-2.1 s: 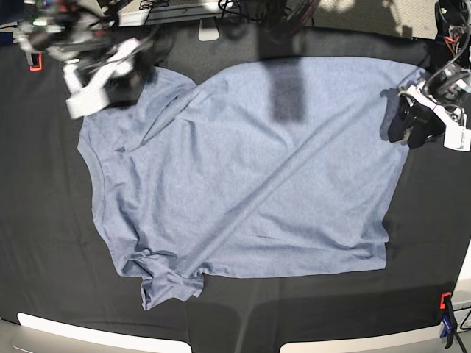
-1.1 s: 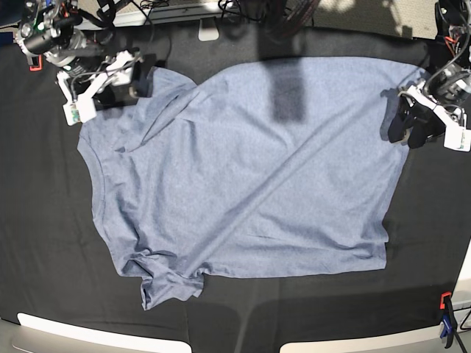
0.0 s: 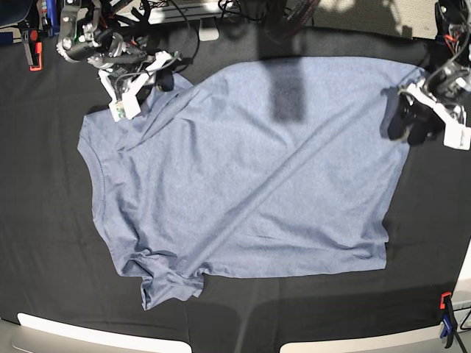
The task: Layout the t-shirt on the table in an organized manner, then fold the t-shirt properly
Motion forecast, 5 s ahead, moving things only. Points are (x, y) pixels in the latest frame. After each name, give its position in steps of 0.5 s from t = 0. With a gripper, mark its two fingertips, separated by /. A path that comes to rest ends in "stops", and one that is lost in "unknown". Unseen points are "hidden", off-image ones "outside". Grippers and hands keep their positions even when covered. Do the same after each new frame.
blue t-shirt: (247, 172) (247, 172) (247, 172) (247, 172) (247, 172) (245, 171) (242, 167) (243, 168) (250, 179) (249, 189) (242, 196)
robot's left gripper: (407, 138)/(391, 133) (430, 122)/(415, 120) (431, 88)/(416, 87) (446, 84)/(430, 86) (415, 87)/(412, 88) (412, 89)/(411, 89) (419, 93)/(418, 93) (425, 101)/(425, 101) (464, 112)/(463, 112) (446, 136)/(445, 136) (440, 158)/(439, 158)
robot's right gripper: (169, 91)/(168, 92) (169, 91)/(169, 91) (169, 90)/(169, 90) (173, 86)/(172, 86) (173, 84)/(172, 85) (150, 68)/(149, 68) (175, 35)/(174, 36) (156, 82)/(155, 83) (149, 126)/(148, 126) (152, 150)/(151, 151) (138, 170)/(137, 170)

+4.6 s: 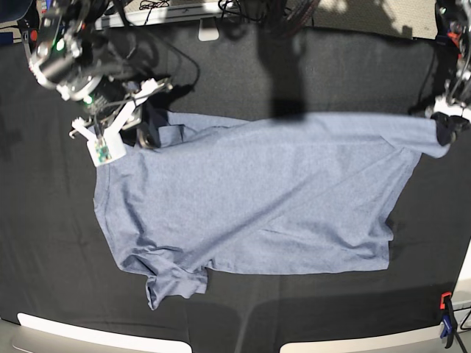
blue t-shirt: (249, 191) (240, 197) (236, 198) (234, 201) (236, 204) stops
robot's left gripper: (444, 142)/(443, 142) (439, 161)/(439, 161) (426, 182)/(426, 183) (422, 177)/(421, 177) (424, 177)/(413, 182) (437, 182)/(422, 183) (441, 166)/(424, 159) (413, 130)/(402, 114) (410, 155)/(399, 140) (409, 153)/(399, 139) (407, 139)/(406, 138)
robot's right gripper: (153, 149)/(152, 149) (136, 177)/(135, 177) (144, 187)/(143, 187) (143, 221)/(142, 221) (159, 213)/(140, 221) (158, 215)/(138, 226) (136, 188)/(114, 199) (134, 181)/(113, 191) (134, 178)/(112, 189) (133, 177)/(112, 187) (121, 123)/(101, 139)

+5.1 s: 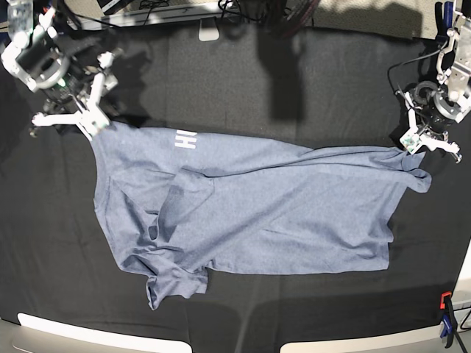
blue t-shirt: (238, 204) (238, 204) (237, 204) (237, 204) (250, 191) (255, 186) (256, 186) (255, 185) (248, 178) (242, 163) (240, 143)
robot's left gripper: (407, 139)/(406, 138) (408, 139)/(407, 137) (408, 139)/(407, 137) (408, 139)/(407, 137) (421, 120)/(420, 119) (418, 113)/(417, 111) (410, 111)/(409, 109) (411, 110)/(410, 109) (411, 110)/(410, 109) (419, 98)/(418, 97) (419, 71)/(418, 69)
robot's right gripper: (112, 119)/(94, 135) (118, 108)/(106, 122) (107, 121)/(96, 134) (83, 132)/(77, 138) (65, 119)/(65, 119) (81, 106)/(71, 117) (105, 114)/(89, 134) (116, 139)/(108, 152) (91, 147)/(91, 148) (73, 97)/(73, 98) (74, 76)/(74, 77)

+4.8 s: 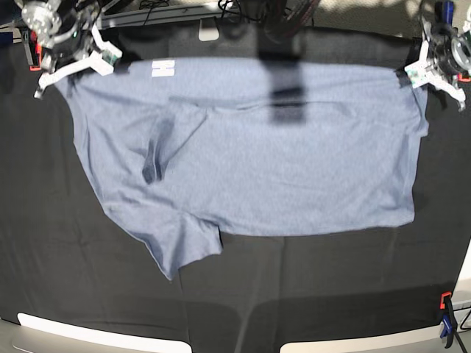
blue t-shirt: (240, 148) (240, 136) (239, 134) (238, 131) stops
robot's left gripper: (420, 81)/(419, 79) (416, 62)/(415, 60) (424, 68)/(416, 51) (433, 93)/(425, 75) (466, 166)/(450, 156) (453, 195)/(439, 194) (419, 202)/(407, 204) (400, 197)/(389, 199) (414, 224)/(407, 227) (410, 208)/(399, 211) (405, 200)/(394, 203)
robot's right gripper: (73, 80)/(73, 81) (73, 70)/(72, 71) (63, 57)/(57, 67) (70, 89)/(61, 98) (85, 172)/(71, 177) (105, 205)/(75, 210) (127, 222)/(97, 224) stops

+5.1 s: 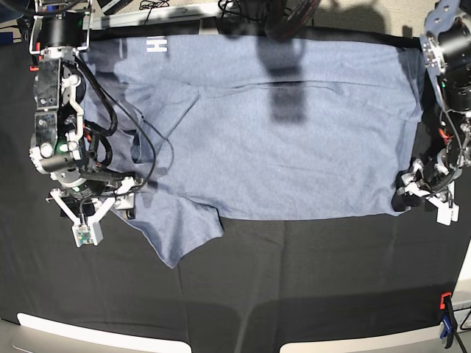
blue t-shirt: (236, 129) (236, 129) (236, 129) (236, 129) (236, 129) (236, 129) (236, 129) (236, 130) (239, 133) (247, 136) (245, 128)
robot's left gripper: (402, 201)/(392, 203) (381, 202)/(381, 202) (381, 202)/(381, 202) (381, 202)/(381, 202) (381, 202)/(381, 202) (381, 202)/(381, 202) (381, 202)/(381, 202) (381, 202)/(381, 202) (404, 218)/(404, 218) (411, 197)/(410, 197) (415, 175)/(414, 175)
robot's right gripper: (127, 218)/(98, 221) (129, 220)/(100, 223) (132, 240)/(109, 239) (159, 223)/(136, 230) (153, 222)/(133, 228) (149, 241)/(126, 247) (149, 234)/(127, 241) (145, 228)/(143, 228) (139, 260)/(138, 260) (148, 239)/(148, 239) (121, 216)/(120, 216)

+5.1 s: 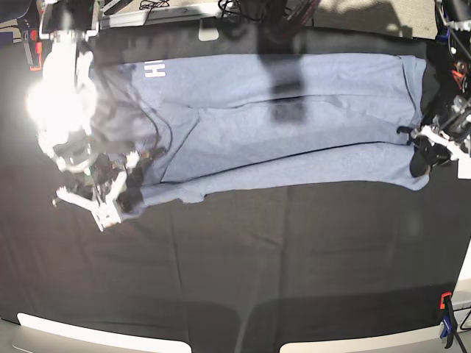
blue t-shirt: (244, 126) (242, 117) (238, 113) (238, 112) (238, 112) (238, 112) (241, 111) (255, 109) stops
robot's left gripper: (414, 172)/(414, 172) (412, 152)/(411, 152) (409, 126)/(409, 126) (409, 122)/(409, 122) (416, 119)/(404, 119) (408, 107)/(399, 109) (394, 101)/(393, 101) (423, 110)/(422, 110) (433, 108)/(422, 108) (447, 116)/(437, 116) (428, 105)/(418, 106)
robot's right gripper: (119, 211)/(119, 212) (105, 178)/(105, 178) (112, 140)/(111, 140) (110, 125)/(109, 125) (115, 128)/(98, 134) (122, 137)/(105, 143) (123, 139)/(106, 145) (122, 153)/(105, 159) stops

